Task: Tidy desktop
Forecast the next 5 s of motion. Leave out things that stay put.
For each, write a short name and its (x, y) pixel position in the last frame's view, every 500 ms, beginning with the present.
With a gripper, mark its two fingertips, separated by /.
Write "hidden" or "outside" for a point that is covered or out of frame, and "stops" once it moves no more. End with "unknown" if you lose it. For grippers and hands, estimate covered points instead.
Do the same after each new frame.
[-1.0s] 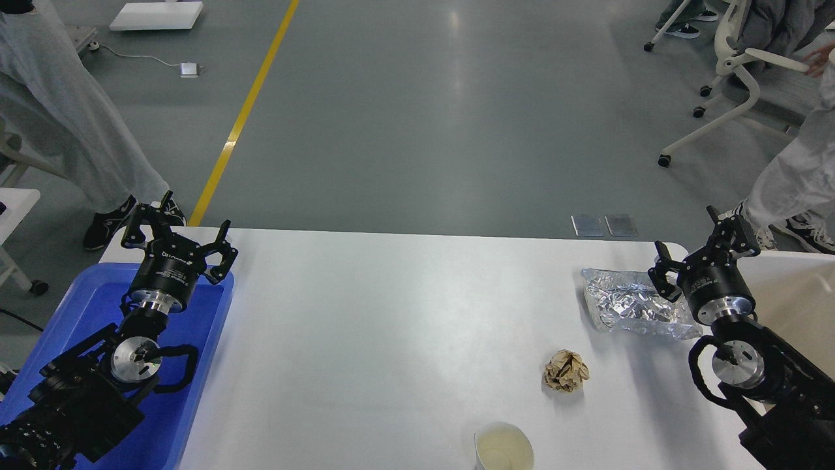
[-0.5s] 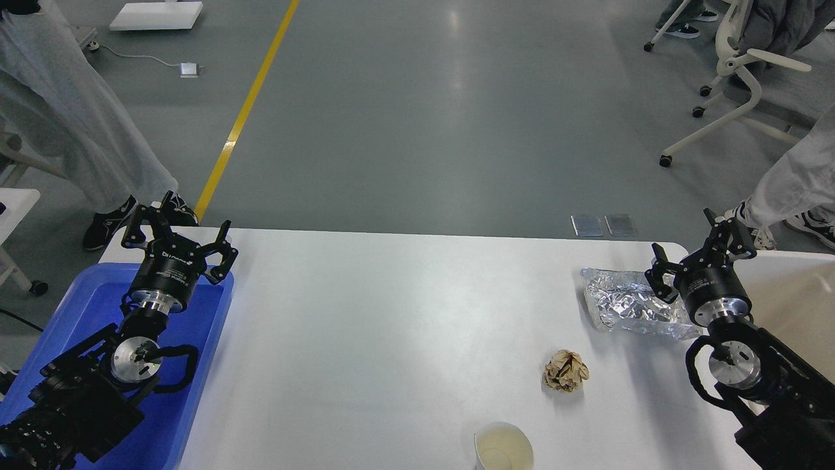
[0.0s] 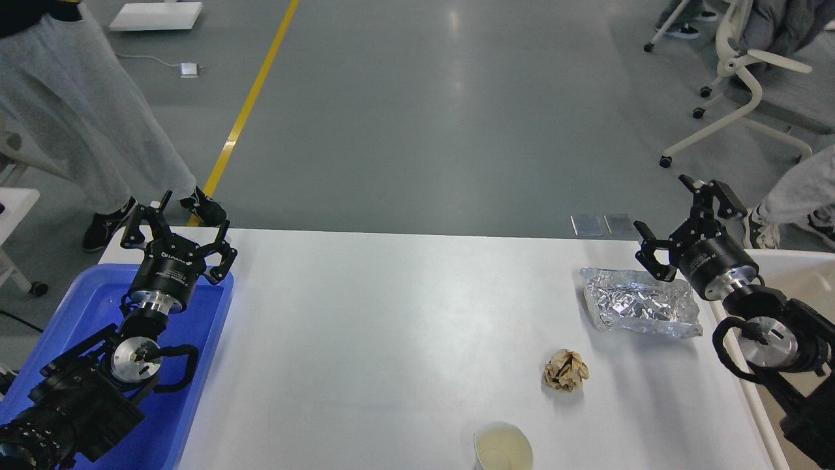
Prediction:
white paper cup: (504, 453) (504, 453) (504, 453) (504, 453) (504, 453) (504, 453) (502, 443) (498, 417) (496, 383) (569, 284) (643, 238)
robot's right gripper: (681, 174)/(642, 216) (617, 184)/(617, 230) (513, 254)/(546, 275) (460, 337)/(501, 320) (470, 424)/(503, 386) (478, 442)/(505, 405) (487, 425)/(487, 425) (489, 423)/(489, 423) (497, 327)/(497, 327) (531, 233)/(531, 233) (620, 204)/(620, 204)

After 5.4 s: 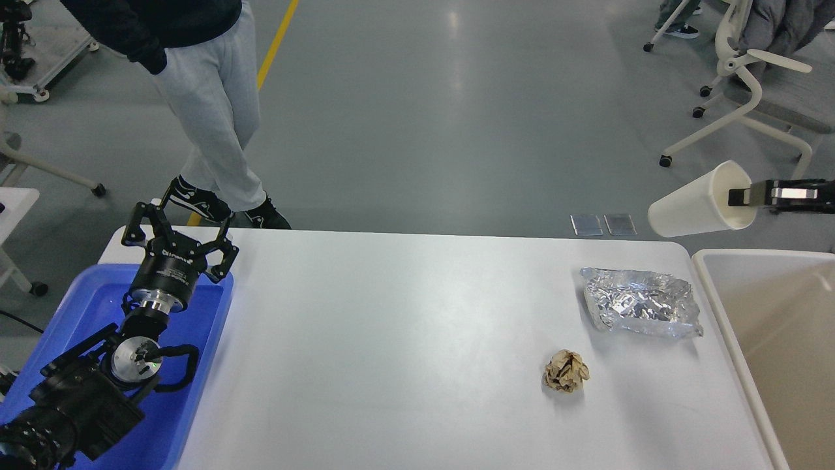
white paper cup: (702, 201) (808, 224) hidden hidden (831, 356) (826, 361) hidden hidden hidden hidden hidden
robot's right gripper: (751, 184)/(751, 184) outside outside outside outside outside outside outside (813, 258)/(770, 295) (756, 211)/(706, 243) (721, 193)/(676, 226)

